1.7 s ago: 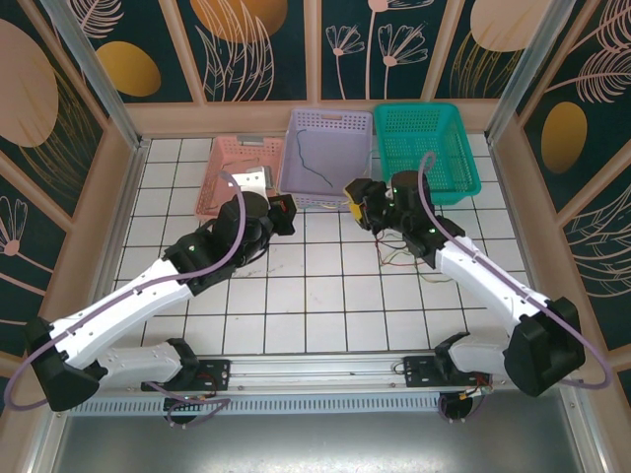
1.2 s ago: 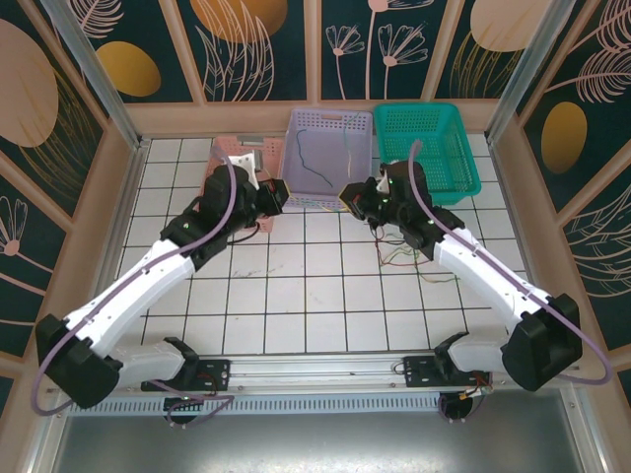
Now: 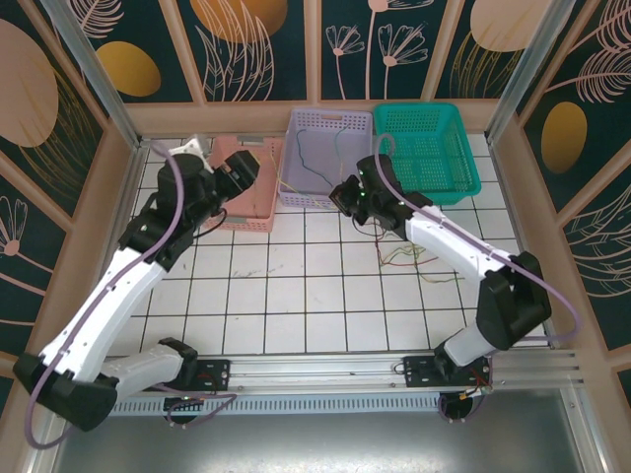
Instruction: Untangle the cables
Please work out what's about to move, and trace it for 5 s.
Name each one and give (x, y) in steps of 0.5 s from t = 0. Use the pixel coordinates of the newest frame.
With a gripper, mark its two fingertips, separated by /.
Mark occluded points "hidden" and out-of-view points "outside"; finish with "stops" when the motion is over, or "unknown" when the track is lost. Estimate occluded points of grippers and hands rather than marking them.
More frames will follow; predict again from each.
yellow cable: (304, 187) (279, 176) (270, 173) (276, 170) (270, 172) (265, 175) (262, 176) (228, 174) (216, 167) (224, 196) (227, 206)
robot's left gripper: (231, 172)/(252, 158) (272, 209)/(284, 194) (286, 197)/(290, 193) (282, 200)/(290, 190) (275, 188)/(280, 177) (279, 202)/(285, 192) (288, 193)/(289, 193) (232, 184)/(232, 184) (234, 180)/(234, 180) (239, 205)/(248, 198) (230, 184)/(244, 176)
robot's right gripper: (333, 198)/(333, 198) (306, 183)/(307, 184) (294, 187)/(294, 188) (293, 187)/(293, 188) (295, 194)/(295, 194) (294, 195)/(294, 195) (293, 195)/(293, 196) (327, 156)/(338, 177) (348, 172)/(360, 190) stops

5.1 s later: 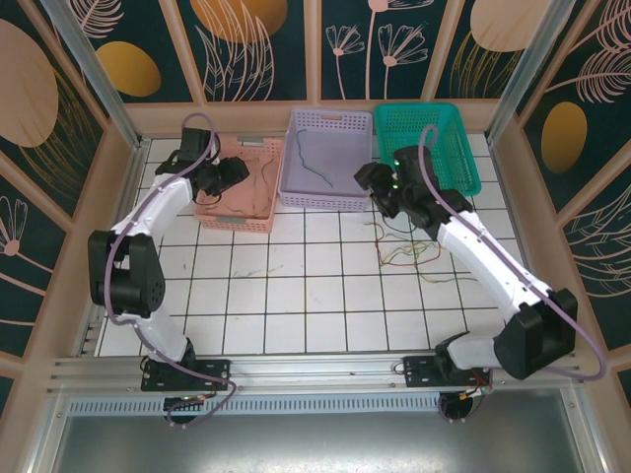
yellow cable: (420, 269) (420, 269) (419, 271) (419, 272) (420, 269) (448, 227) (435, 199) (413, 191) (393, 183) (392, 180) (400, 169)
red cable: (399, 258) (399, 258) (399, 258) (399, 258) (401, 261) (390, 266) (345, 268) (332, 268) stops
green cable: (403, 248) (403, 248) (403, 248) (403, 248) (403, 248) (382, 244) (339, 245) (327, 246) stops
yellow cable: (406, 247) (406, 247) (406, 247) (406, 247) (406, 247) (385, 243) (341, 243) (329, 244) stops
robot's left gripper: (229, 182)/(243, 173) (309, 209)/(322, 203) (367, 256)/(381, 252) (382, 258)/(397, 256) (377, 261)/(392, 260) (373, 258)/(374, 258) (310, 270)/(323, 268) (322, 220)/(344, 212) (329, 211)/(346, 199) (336, 196)/(336, 196) (322, 204)/(322, 204)
robot's right gripper: (359, 177)/(372, 194) (431, 253)/(437, 272) (429, 265)/(433, 285) (429, 274)/(430, 294) (428, 279)/(428, 280) (450, 238)/(450, 238) (422, 205)/(423, 205) (405, 203)/(405, 203) (381, 200)/(381, 200) (380, 196)/(380, 196) (397, 161)/(397, 162)

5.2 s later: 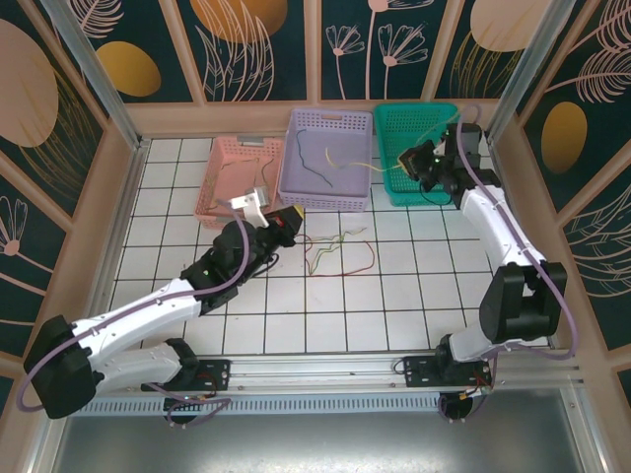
yellow cable: (397, 165) (387, 162) (378, 160) (371, 159) (357, 166) (318, 178) (301, 184) (279, 179) (266, 173) (263, 173) (259, 172)
robot's left gripper: (299, 207)/(299, 207) (264, 181)/(266, 177) (301, 191)/(308, 168) (294, 189)/(294, 188) (282, 160)/(282, 160) (288, 146)/(289, 146) (251, 137)/(281, 136) (247, 178)/(261, 170) (267, 187)/(274, 181) (261, 197)/(272, 188) (268, 190)/(273, 186)
robot's right gripper: (399, 160)/(399, 160) (390, 174)/(390, 175) (368, 160)/(368, 160) (367, 160)/(368, 160) (355, 178)/(355, 178) (321, 204)/(321, 204) (316, 205)/(316, 206) (300, 188)/(300, 188) (278, 194)/(278, 194) (277, 191)/(277, 191) (278, 197)/(278, 197)

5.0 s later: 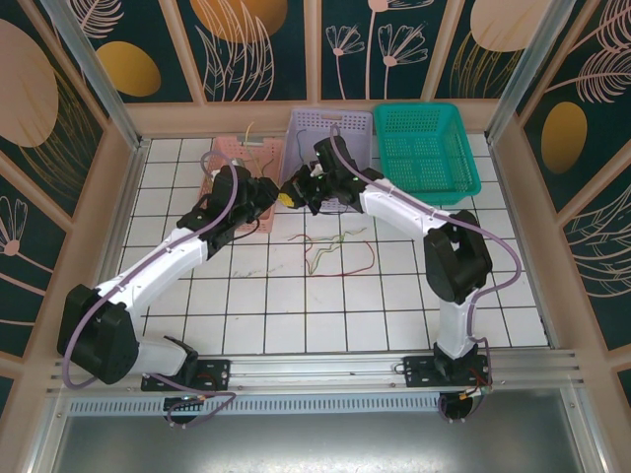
yellow cable: (259, 172) (261, 171) (234, 168) (215, 164) (216, 177) (222, 196) stops
red cable: (332, 268) (332, 268) (332, 268) (332, 268) (332, 268) (332, 268) (332, 268) (333, 269) (333, 270) (337, 266) (357, 256)
robot's left gripper: (268, 190)/(273, 186) (272, 190)/(278, 185) (273, 190)/(274, 189) (215, 170)/(216, 170) (240, 180)/(240, 180) (233, 195)/(248, 187) (258, 193)/(272, 186) (299, 249)/(312, 247) (321, 246)/(336, 249) (312, 256)/(324, 260) (309, 257)/(313, 258)
robot's right gripper: (278, 197)/(278, 197) (280, 195)/(281, 195) (282, 194)/(285, 201) (313, 152)/(324, 165) (328, 172)/(339, 184) (328, 173)/(340, 185) (364, 234)/(377, 242) (349, 266)/(358, 277) (355, 267)/(357, 270) (362, 267)/(362, 267) (378, 255)/(378, 255)

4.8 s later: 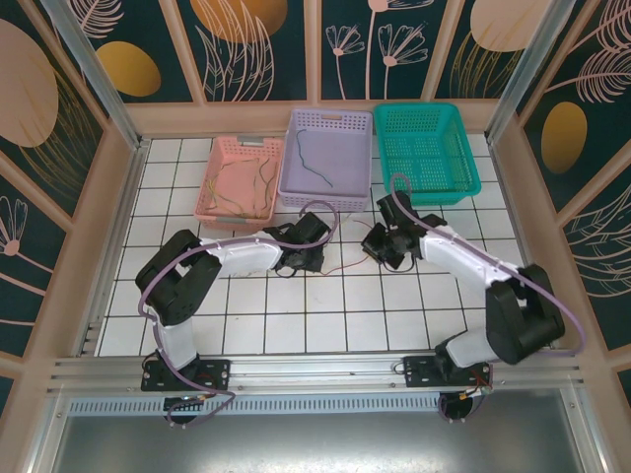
red cable: (342, 262) (387, 243) (419, 215) (435, 178) (449, 144) (433, 153) (417, 162) (412, 165) stops
robot's left gripper: (310, 258)/(315, 259) (305, 257)/(311, 258) (307, 233)/(328, 232) (304, 220)/(327, 216) (293, 227)/(315, 222) (290, 231)/(312, 225) (283, 249)/(304, 242) (286, 252)/(301, 233) (304, 248)/(306, 234) (305, 241)/(305, 240) (309, 236)/(309, 235)
robot's right gripper: (369, 253)/(369, 253) (417, 234)/(417, 234) (439, 189)/(439, 189) (482, 121)/(482, 121) (485, 107)/(485, 107) (438, 138)/(443, 156) (435, 149)/(444, 165) (365, 233)/(377, 243) (363, 226)/(374, 237) (352, 224)/(360, 239) (345, 218)/(348, 232)

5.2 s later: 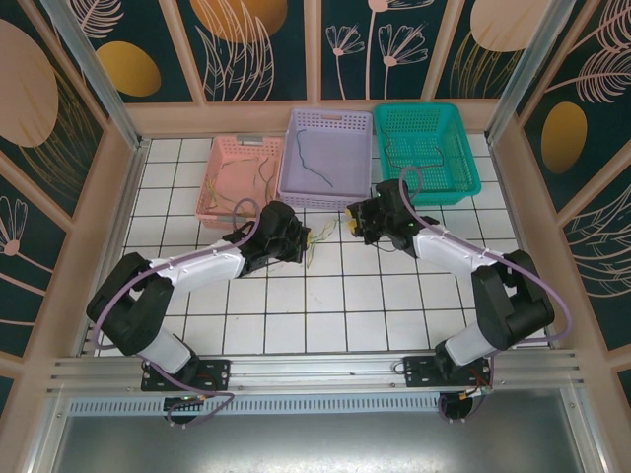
green cable: (318, 238) (320, 229) (319, 215) (308, 210) (302, 216) (309, 195) (317, 164) (334, 162) (349, 162) stops
yellow cable: (320, 236) (321, 227) (320, 211) (308, 198) (299, 200) (302, 185) (310, 163) (347, 158) (376, 155) (372, 160) (368, 159)
robot's left gripper: (309, 236)/(309, 235) (314, 222)/(314, 221) (312, 187)/(312, 187) (297, 133)/(297, 132) (271, 105)/(271, 105) (234, 94)/(235, 94) (219, 136)/(219, 135) (208, 126)/(208, 126) (268, 187)/(268, 187) (261, 199)/(262, 199) (253, 190)/(254, 190)
robot's right gripper: (348, 212)/(349, 221) (354, 212)/(354, 212) (326, 210)/(326, 210) (302, 260)/(302, 260) (307, 288)/(307, 288) (320, 271)/(320, 271) (401, 158)/(401, 158) (420, 139)/(420, 139) (485, 108)/(485, 108) (477, 111)/(477, 111) (474, 117)/(474, 117)

